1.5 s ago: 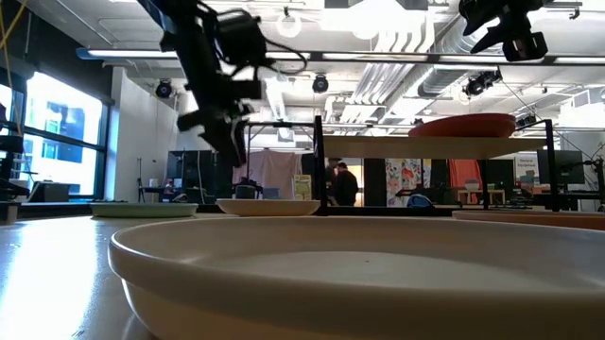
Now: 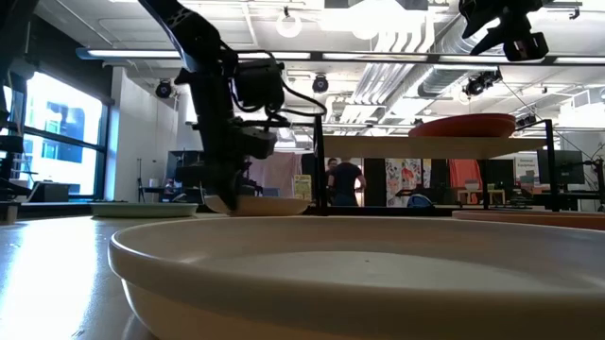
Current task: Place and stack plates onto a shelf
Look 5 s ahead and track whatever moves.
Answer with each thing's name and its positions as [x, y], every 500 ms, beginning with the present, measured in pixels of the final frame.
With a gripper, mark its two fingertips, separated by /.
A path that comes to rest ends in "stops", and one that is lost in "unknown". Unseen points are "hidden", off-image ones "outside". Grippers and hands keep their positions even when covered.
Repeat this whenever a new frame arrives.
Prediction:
beige plate: [257, 206] [258, 147] [258, 88] [254, 71] [230, 62] [227, 71] [232, 71] [251, 66] [256, 71] [255, 69] [273, 65]
robot's left gripper: [234, 208]/[234, 208] [225, 160]/[225, 160] [224, 89]/[224, 89] [195, 75]/[194, 75] [149, 69]/[149, 69] [132, 87]/[132, 87] [144, 82]/[144, 82] [164, 81]/[164, 81] [177, 80]/[173, 81] [176, 83]/[168, 85] [185, 87]/[161, 91]
robot's right gripper: [464, 40]/[470, 52] [454, 36]/[460, 49] [421, 29]/[426, 44] [378, 32]/[386, 48] [352, 64]/[364, 80] [327, 72]/[339, 87] [322, 86]/[335, 101] [328, 93]/[336, 102] [332, 99]/[333, 99] [332, 98]/[332, 98] [336, 103]/[336, 103]

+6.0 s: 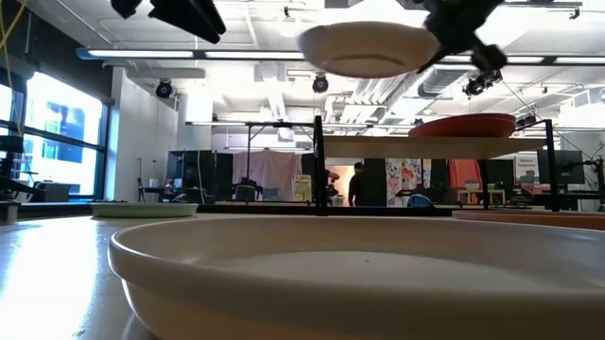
beige plate: [369, 49] [428, 63] [456, 81] [459, 96] [457, 107] [459, 110] [464, 114] [465, 119] stops
robot's left gripper: [225, 32]/[220, 41] [235, 40]/[233, 46] [240, 38]/[239, 43] [240, 38]/[239, 43] [240, 38]/[239, 43] [240, 38]/[239, 43] [240, 38]/[239, 43] [241, 39]/[239, 43] [239, 45]/[236, 49] [200, 80]/[197, 80] [154, 95]/[149, 92]
robot's right gripper: [415, 70]/[415, 70] [481, 71]/[481, 71] [501, 82]/[501, 82] [502, 95]/[502, 95] [501, 104]/[501, 104] [498, 107]/[502, 108] [496, 106]/[508, 109] [512, 101]/[525, 103] [498, 90]/[510, 95] [503, 62]/[515, 70] [493, 33]/[503, 45]

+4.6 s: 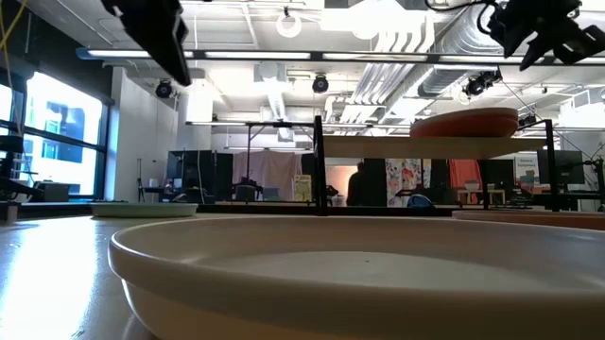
robot's left gripper: [188, 85]/[185, 84] [147, 96]/[142, 93] [128, 88]/[119, 83] [122, 84]/[111, 78] [126, 82]/[121, 74] [129, 83]/[128, 74] [133, 90]/[135, 82] [137, 97]/[138, 90] stops
robot's right gripper: [508, 58]/[519, 67] [487, 28]/[496, 42] [539, 24]/[543, 44] outside outside outside outside outside outside outside outside

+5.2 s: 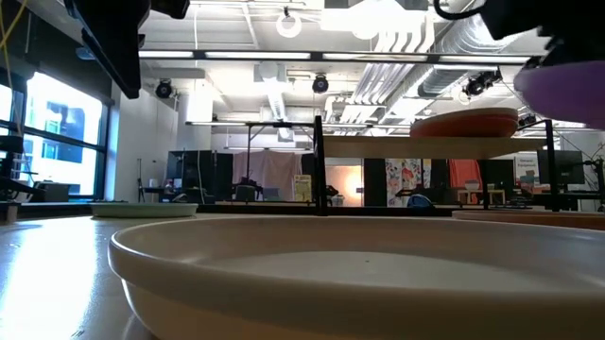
purple plate: [601, 94] [525, 45] [429, 56] [405, 51] [431, 64] [448, 91] [452, 103] [456, 110] [461, 111] stops
robot's left gripper: [135, 98]/[137, 91] [152, 99]/[154, 94] [186, 106]/[186, 108] [179, 112]/[177, 118] [178, 114]/[176, 121] [177, 119]/[175, 124] [176, 120]/[175, 126] [181, 122]/[179, 127] stops
robot's right gripper: outside [514, 84]/[514, 84] [461, 83]/[461, 83] [438, 55]/[438, 55] [475, 52]/[475, 52] [494, 84]/[494, 84] [504, 93]/[504, 93] [501, 101]/[501, 101] [507, 103]/[507, 103] [505, 103]/[510, 103] [494, 101]/[512, 104]

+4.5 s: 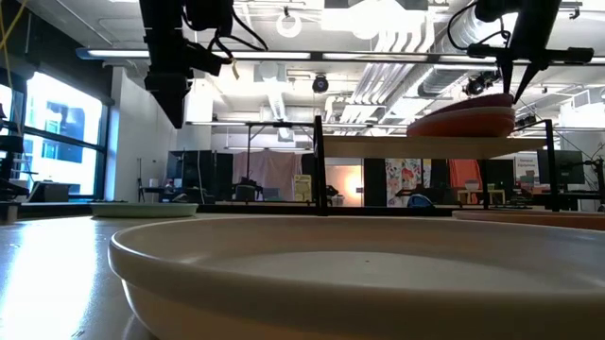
green plate: [144, 210] [144, 210] [144, 210] [144, 210] [144, 210] [144, 210] [144, 210] [144, 210] [136, 209] [127, 207] [138, 186]
robot's left gripper: [181, 122]/[179, 127] [181, 122]/[179, 127] [181, 123]/[179, 127] [180, 124]/[178, 128] [160, 146]/[157, 148] [156, 161]/[156, 163] [150, 179]/[153, 182] [144, 200]/[146, 205] [140, 213]/[141, 217] [127, 210]/[127, 211] [124, 190]/[124, 190]
robot's right gripper: [505, 103]/[510, 103] [494, 101]/[512, 104] [487, 98]/[508, 102] [493, 94]/[516, 98] [464, 66]/[485, 77] [421, 23]/[433, 43] [415, 27]/[426, 48] [415, 29]/[425, 51] [413, 29]/[424, 50] [407, 24]/[418, 46] [405, 32]/[416, 52]

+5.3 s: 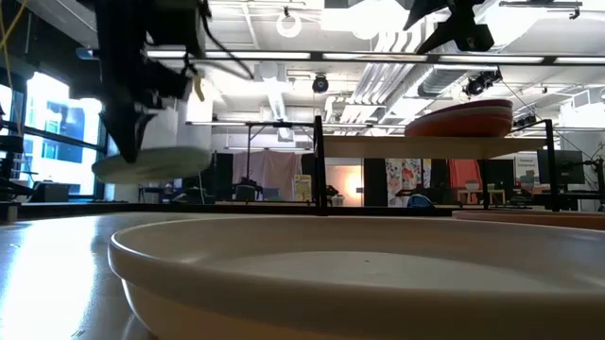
green plate: [151, 165] [175, 127] [198, 90] [212, 71] [227, 77] [241, 77] [246, 75] [252, 73] [264, 70] [278, 68] [289, 65]
robot's left gripper: [133, 161]/[133, 161] [174, 91]/[174, 91] [181, 53]/[180, 53] [137, 68]/[137, 68] [155, 83]/[155, 83] [175, 80]/[175, 80] [184, 78]/[184, 78] [187, 77]/[182, 79] [190, 83]/[172, 86] [190, 61]/[178, 64] [185, 42]/[180, 44]
robot's right gripper: [405, 33]/[416, 53] [386, 13]/[395, 36] outside [331, 27]/[343, 52] [314, 75]/[330, 96] [310, 81]/[327, 102] [316, 92]/[317, 93] [314, 90]/[314, 90] [317, 94]/[317, 94] [322, 104]/[322, 104] [342, 83]/[342, 83]

